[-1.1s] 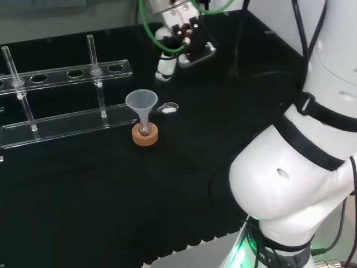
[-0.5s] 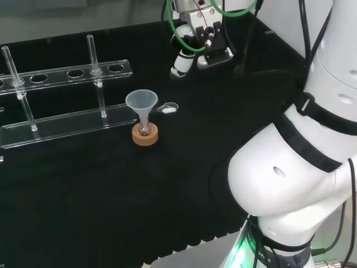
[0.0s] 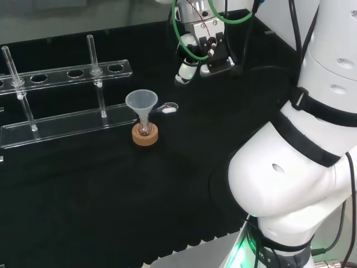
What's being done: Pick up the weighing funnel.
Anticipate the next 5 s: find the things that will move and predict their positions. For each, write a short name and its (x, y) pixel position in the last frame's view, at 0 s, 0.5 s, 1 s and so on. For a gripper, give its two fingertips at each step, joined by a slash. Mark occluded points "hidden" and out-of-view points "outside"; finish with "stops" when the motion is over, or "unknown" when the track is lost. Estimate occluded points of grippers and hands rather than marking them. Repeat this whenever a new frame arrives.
robot gripper: (180, 87)/(176, 78) (181, 98)/(176, 89) (176, 108)/(172, 98) (172, 113)/(168, 103) (170, 115)/(166, 106) (169, 117)/(165, 108) (169, 119)/(165, 109) (169, 120)/(165, 110) (169, 120)/(165, 111) (168, 119)/(165, 112) (168, 116)/(166, 112)

